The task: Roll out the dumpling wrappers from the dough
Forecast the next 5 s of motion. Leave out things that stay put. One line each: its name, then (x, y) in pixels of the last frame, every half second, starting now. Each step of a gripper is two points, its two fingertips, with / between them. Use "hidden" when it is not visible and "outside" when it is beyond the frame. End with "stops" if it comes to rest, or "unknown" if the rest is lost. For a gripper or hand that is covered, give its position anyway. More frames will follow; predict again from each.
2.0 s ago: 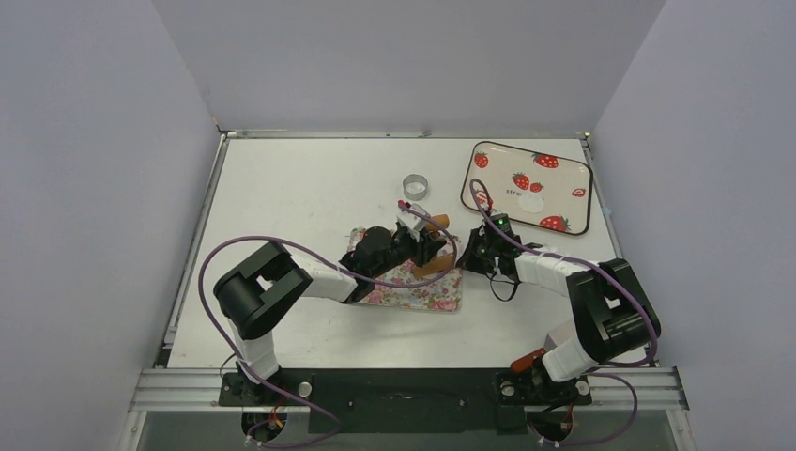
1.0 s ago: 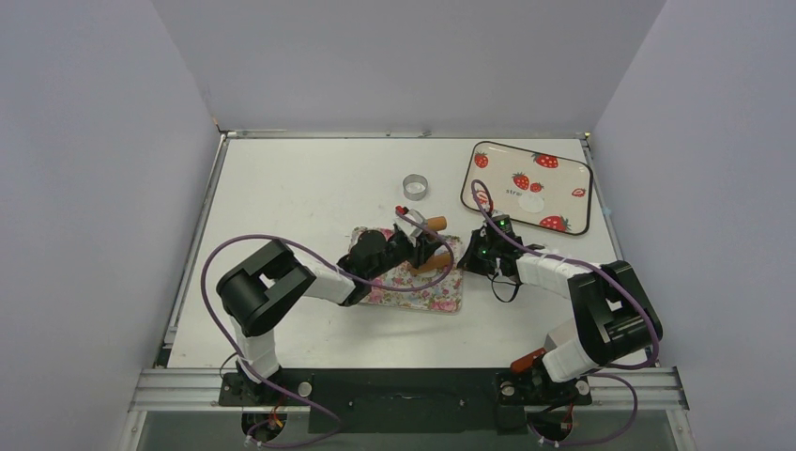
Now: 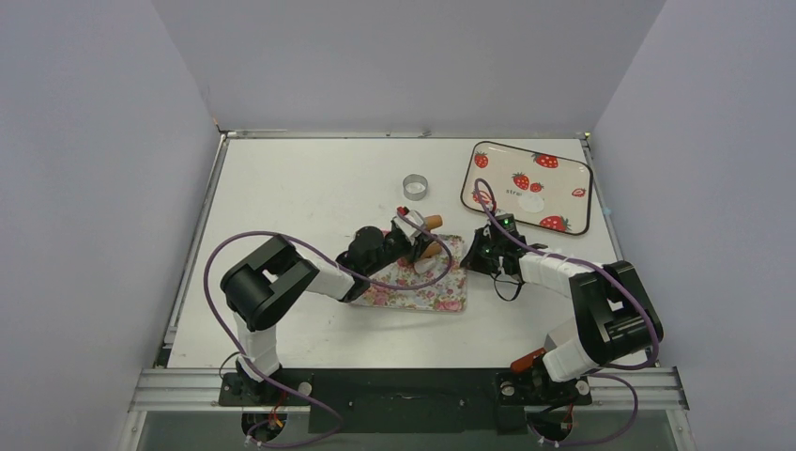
wooden dough roller: (427, 240) (425, 235) (432, 238) (439, 240) (445, 242) (443, 242) (442, 245) (444, 253) (445, 260) (444, 255) (445, 241)
left gripper: (420, 252)/(430, 239) (420, 247)/(430, 234) (427, 248)/(436, 236) (433, 250)/(443, 238) (438, 252)/(448, 239) (436, 252)/(447, 240) (436, 255)/(446, 243) (439, 263)/(450, 250) (442, 268)/(455, 256) (445, 262)/(459, 251) (446, 248)/(461, 237)

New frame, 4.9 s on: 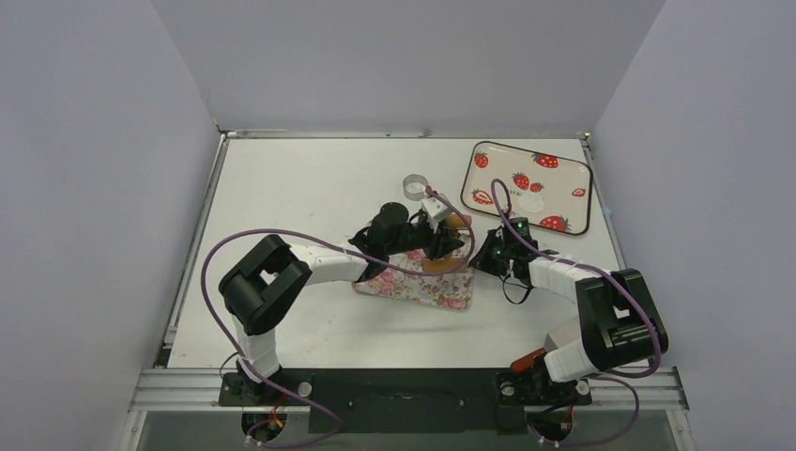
left gripper: (446, 253)/(461, 242) (446, 237)/(459, 226) (443, 241)/(455, 229) (437, 243)/(449, 230) (434, 244)/(445, 230) (433, 243)/(444, 230) (433, 242)/(444, 229) (435, 240)/(446, 228) (439, 246)/(451, 232) (442, 253)/(453, 239) (449, 260)/(459, 248)

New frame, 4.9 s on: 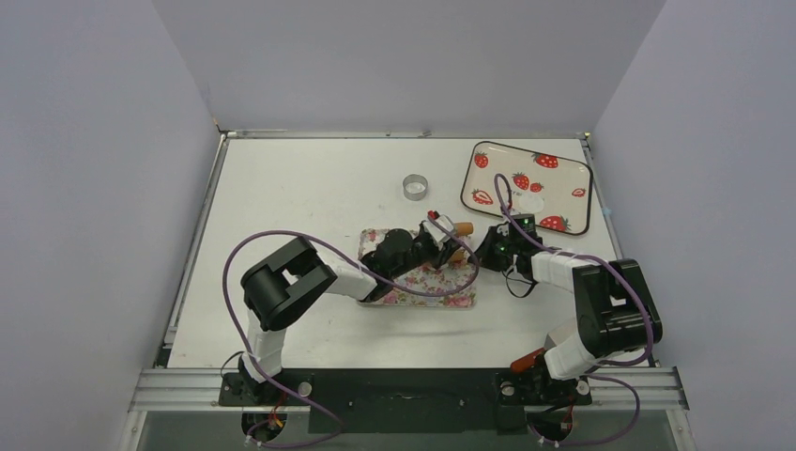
wooden dough roller: (454, 245) (456, 260) (457, 264) (448, 261) (440, 252) (433, 240) stops
left gripper: (448, 258)/(458, 245) (453, 269)/(464, 257) (456, 271)/(469, 260) (446, 267)/(460, 259) (438, 258)/(452, 250) (431, 247)/(445, 237) (430, 243)/(443, 232) (433, 247)/(445, 234) stops
right gripper: (473, 258)/(476, 264) (476, 259)/(479, 265) (477, 259)/(481, 265) (477, 260)/(480, 266) (475, 261)/(479, 267) (474, 262)/(478, 268) (474, 257)/(479, 263) (474, 246)/(480, 253) (484, 261)/(498, 271) (504, 298)/(528, 310) (500, 320)/(534, 346)

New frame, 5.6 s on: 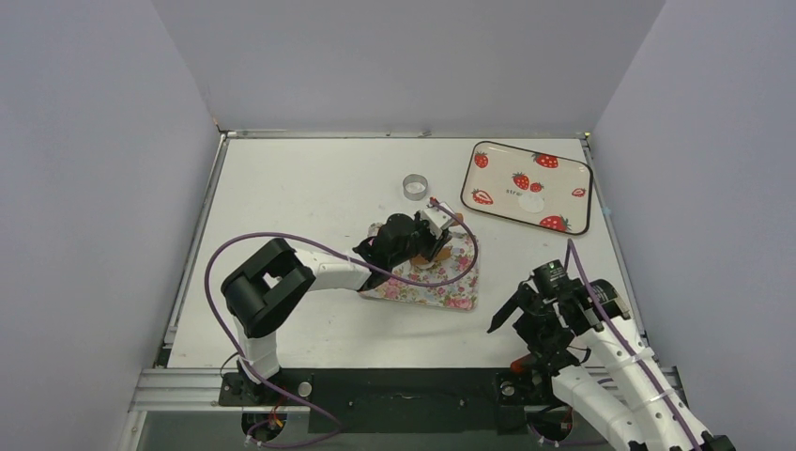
metal spatula with red-brown handle: (549, 346) (548, 346) (547, 345) (544, 340) (540, 334) (531, 326) (518, 315) (503, 318) (505, 317) (499, 314) (483, 308)
right gripper: (488, 333)/(524, 359) (486, 335)/(525, 358) (481, 342)/(523, 360) (484, 333)/(522, 357) (486, 323)/(520, 352) (493, 318)/(520, 343) (498, 324)/(516, 333) (494, 333)/(509, 334) (495, 332)/(510, 334) (491, 330)/(506, 331) (480, 326)/(495, 323)

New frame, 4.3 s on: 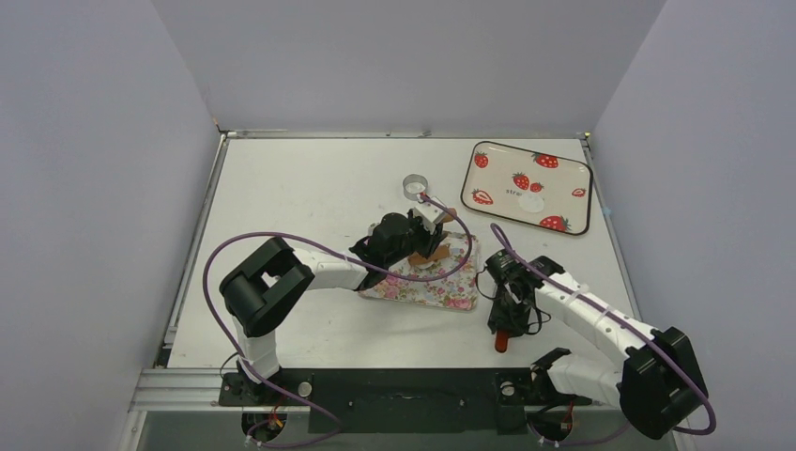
wooden dough roller: (433, 239) (432, 238) (430, 237) (429, 237) (429, 238) (427, 239) (421, 239) (418, 232) (418, 229) (422, 238) (426, 247)
metal spatula with red-brown handle: (506, 316) (489, 310) (473, 304) (465, 304) (463, 310) (460, 312) (459, 310) (458, 302) (469, 297) (490, 302) (511, 307)
left gripper: (430, 248)/(442, 234) (429, 247)/(440, 233) (428, 246)/(439, 232) (427, 245)/(438, 231) (428, 245)/(439, 232) (425, 243)/(436, 232) (418, 238)/(429, 230) (415, 230)/(427, 223) (416, 230)/(429, 223) (420, 241)/(433, 234) (423, 253)/(438, 246)
right gripper: (495, 331)/(510, 334) (484, 327)/(500, 326) (473, 323)/(489, 319) (468, 325)/(485, 320) (469, 334)/(486, 329) (468, 338)/(486, 333) (467, 336)/(484, 331) (466, 328)/(484, 323) (470, 314)/(490, 312) (478, 298)/(500, 302) (486, 283)/(511, 292)

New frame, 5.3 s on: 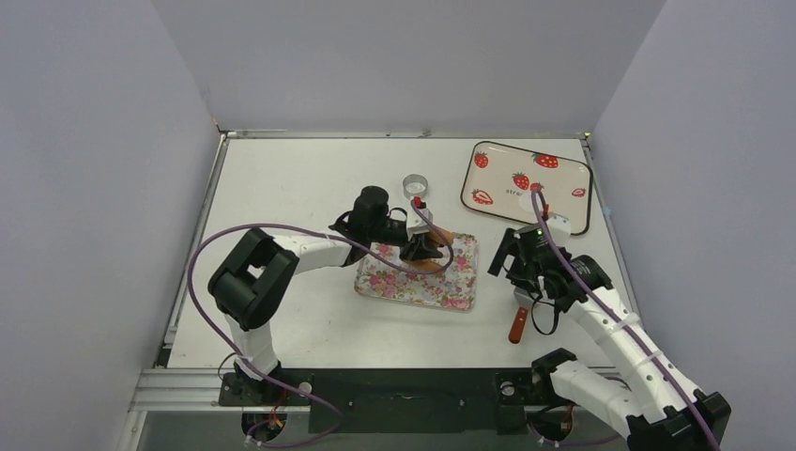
wooden dough roller: (428, 252) (429, 245) (428, 240) (425, 239) (424, 232) (417, 221) (427, 235) (417, 243) (420, 256) (422, 256) (416, 240)
left gripper: (425, 259)/(440, 252) (425, 251)/(440, 245) (422, 244)/(435, 239) (418, 241)/(432, 237) (418, 234)/(433, 228) (413, 228)/(428, 219) (424, 242)/(437, 231) (414, 251)/(427, 240) (419, 265)/(434, 253) (420, 263)/(435, 253) (412, 248)/(427, 237)
right gripper: (490, 274)/(516, 287) (478, 261)/(503, 271) (470, 253)/(495, 262) (471, 254)/(495, 262) (470, 251)/(494, 259) (470, 239)/(494, 247) (475, 243)/(499, 251) (474, 244)/(498, 253) (477, 244)/(501, 252) (481, 244)/(503, 253) (469, 233)/(496, 244)

